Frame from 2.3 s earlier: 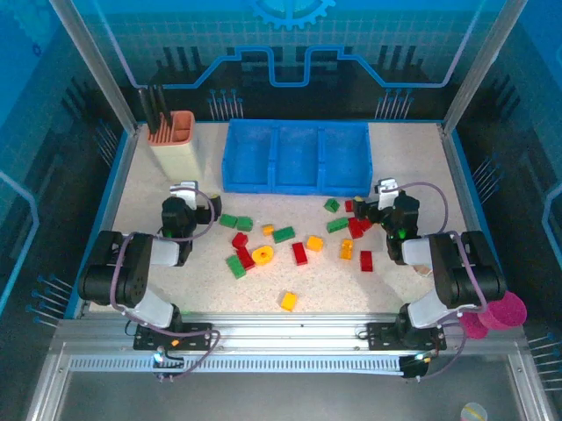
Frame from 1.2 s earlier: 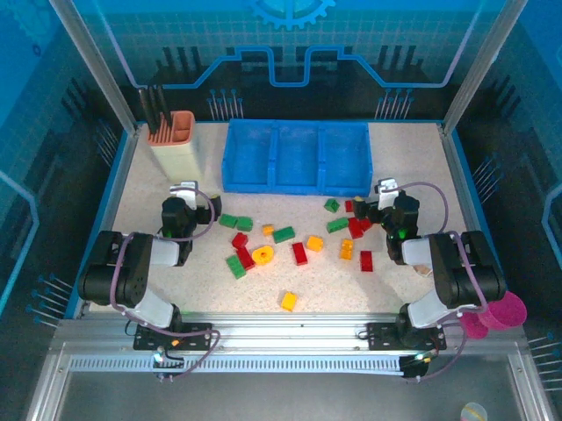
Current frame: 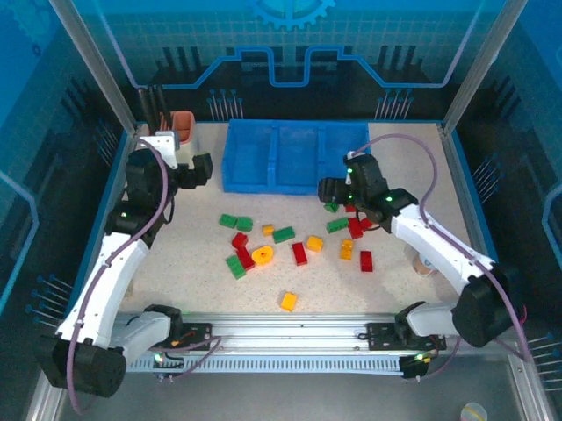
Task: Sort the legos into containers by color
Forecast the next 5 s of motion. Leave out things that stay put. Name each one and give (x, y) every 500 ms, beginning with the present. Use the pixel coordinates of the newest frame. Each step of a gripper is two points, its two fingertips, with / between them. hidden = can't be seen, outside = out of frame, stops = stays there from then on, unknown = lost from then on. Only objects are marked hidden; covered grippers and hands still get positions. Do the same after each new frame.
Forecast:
long green lego brick: (337, 225) (337, 225) (337, 225) (338, 225) (340, 228) hidden hidden hidden (339, 168) hidden hidden
robot's left gripper: (168, 156)/(203, 155) (177, 175)/(211, 175) (187, 171)/(219, 175) (184, 171)/(217, 177) (184, 174)/(217, 180) (184, 174)/(216, 180) (186, 175)/(218, 181) (189, 177)/(222, 184) (193, 179)/(224, 187) stops
robot's right gripper: (325, 186)/(353, 187) (331, 212)/(351, 220) (330, 218)/(347, 229) (329, 220)/(345, 230) (335, 227)/(342, 231) (341, 213)/(348, 214) (340, 167)/(347, 166) (338, 165)/(347, 164) (336, 168)/(351, 167) (328, 201)/(345, 203) (324, 209)/(341, 211)

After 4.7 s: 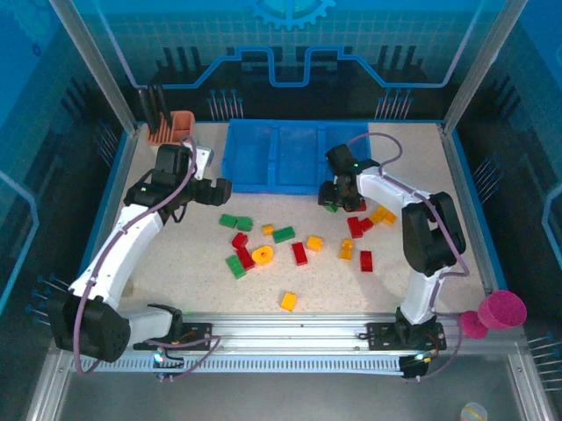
small green lego brick: (332, 205) (332, 205) (332, 205) hidden hidden hidden (354, 172) (354, 172) hidden hidden hidden
robot's right gripper: (325, 202)/(343, 204) (323, 207)/(338, 209) (327, 207)/(337, 208) (336, 172)/(346, 172) (339, 162)/(349, 161) (338, 162)/(358, 162) (350, 204)/(374, 203) (343, 203)/(368, 203) (344, 204)/(366, 204) (346, 207)/(364, 207) (302, 149)/(320, 142)

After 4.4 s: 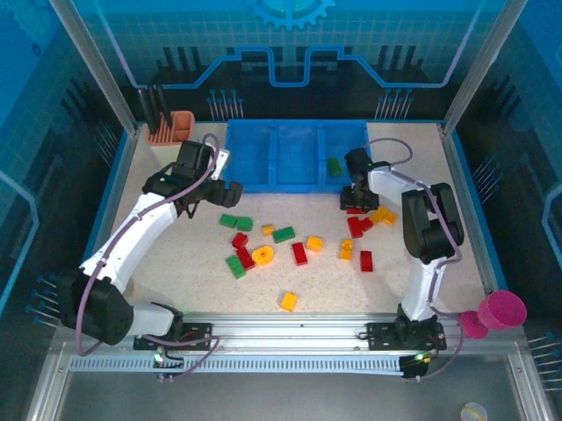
long red lego brick: (357, 208) hidden hidden hidden (303, 177) stops
robot's left gripper: (204, 179)/(235, 190) (200, 177)/(231, 188) (197, 178)/(229, 189) (205, 182)/(236, 190) (239, 225)/(262, 240) (255, 239)/(274, 255) (256, 246)/(272, 260) (255, 253)/(266, 262) (258, 203)/(270, 211) (237, 160)/(250, 166) (243, 165)/(255, 170)
robot's right gripper: (347, 207)/(365, 207) (312, 159)/(331, 152) (286, 155)/(301, 147) (285, 164)/(302, 154) (280, 152)/(300, 140) (293, 152)/(318, 140) (307, 164)/(333, 154) (312, 166)/(338, 157) (338, 186)/(365, 180) (339, 213)/(366, 211) (340, 222)/(367, 221)

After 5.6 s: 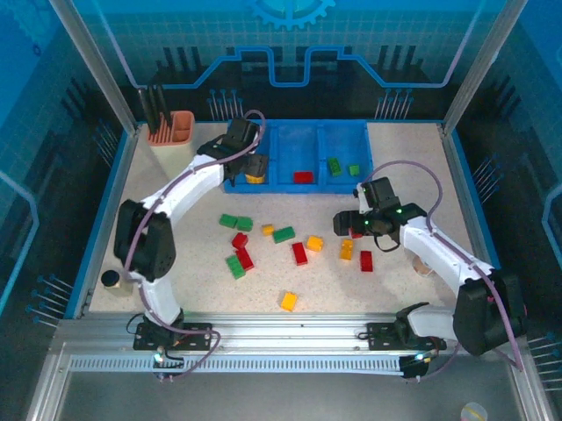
small yellow lego brick: (268, 230) (268, 230) hidden hidden hidden hidden hidden hidden (258, 162) stops
robot's left gripper: (238, 156)/(259, 164) (249, 216)/(273, 219) (255, 224)/(277, 225) (263, 229)/(277, 228) (264, 226)/(273, 226) (237, 167)/(246, 166) (248, 154)/(256, 153) (246, 158)/(258, 156) (236, 144)/(256, 144) (272, 217)/(292, 226) (298, 237)/(317, 248)
robot's right gripper: (339, 225)/(366, 223) (331, 214)/(356, 211) (325, 211)/(350, 207) (324, 211)/(350, 207) (325, 211)/(351, 206) (324, 214)/(350, 209) (321, 213)/(347, 208) (317, 212)/(343, 207) (312, 212)/(338, 206) (319, 193)/(347, 189) (323, 184)/(352, 181)

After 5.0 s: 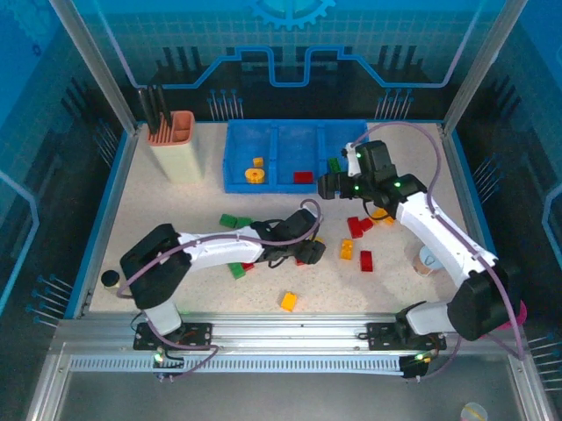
square yellow lego brick: (314, 243) hidden hidden hidden hidden hidden hidden hidden (251, 164) stops
robot's left gripper: (298, 237)/(317, 248) (310, 234)/(329, 246) (307, 238)/(326, 249) (307, 239)/(321, 247) (301, 229)/(309, 233) (260, 171)/(269, 173) (246, 147)/(255, 148) (246, 149)/(256, 150) (241, 149)/(261, 151) (234, 133)/(258, 136) (208, 151)/(242, 155)
robot's right gripper: (323, 184)/(352, 181) (327, 188)/(356, 186) (329, 194)/(358, 193) (329, 195)/(358, 193) (332, 201)/(361, 199) (343, 214)/(371, 214) (344, 233)/(367, 234) (343, 236)/(364, 236) (343, 231)/(360, 231) (345, 228)/(354, 228) (324, 178)/(332, 176)

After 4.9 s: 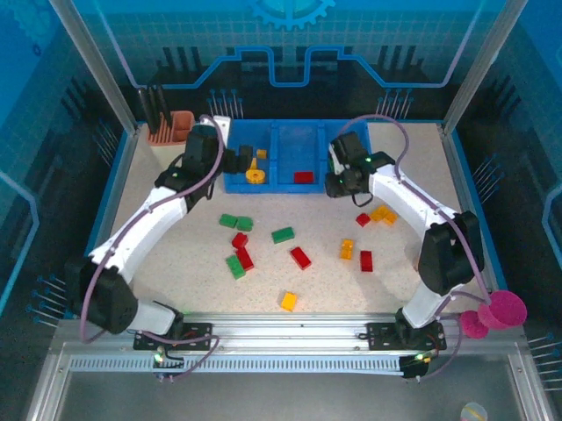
robot's left gripper: (212, 143)/(244, 148) (191, 157)/(227, 161) (179, 176)/(216, 182) (184, 183)/(220, 191) (187, 183)/(222, 192) (189, 186)/(224, 195) stops
robot's right gripper: (331, 190)/(340, 188) (300, 165)/(308, 161) (289, 157)/(296, 154) (285, 160)/(297, 154) (292, 172)/(308, 163) (295, 233)/(312, 224) (295, 254)/(313, 246) (297, 261)/(308, 256) (295, 229)/(303, 224) (285, 159)/(293, 155) (293, 150)/(303, 146)

